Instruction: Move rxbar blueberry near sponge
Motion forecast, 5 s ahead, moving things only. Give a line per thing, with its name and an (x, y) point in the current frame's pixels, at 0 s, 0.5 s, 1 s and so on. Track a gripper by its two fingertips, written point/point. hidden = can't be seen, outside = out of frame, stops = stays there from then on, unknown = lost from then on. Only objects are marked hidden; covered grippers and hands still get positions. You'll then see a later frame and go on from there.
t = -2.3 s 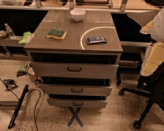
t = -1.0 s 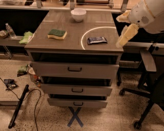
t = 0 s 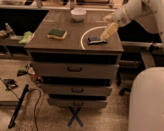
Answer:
robot gripper with yellow fingers: (102, 39)/(104, 19) (98, 40)/(100, 22) (95, 43)/(99, 24) (95, 45)/(98, 29) (95, 45)/(97, 33) (95, 45)/(95, 36) stops

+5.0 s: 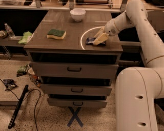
blue rxbar blueberry bar: (96, 41) (96, 41) (96, 41) (96, 34) (95, 12) (92, 18) (85, 26) (79, 31) (73, 36) stops
robot gripper with yellow fingers: (95, 44)/(95, 37) (95, 44)/(95, 37) (95, 44)/(95, 37) (94, 37)/(95, 30) (93, 14)/(95, 7) (89, 19)/(91, 14) (82, 26)/(84, 22) (76, 31)/(78, 27) (71, 36)/(73, 31) (70, 35)/(73, 30) (70, 34)/(73, 28)

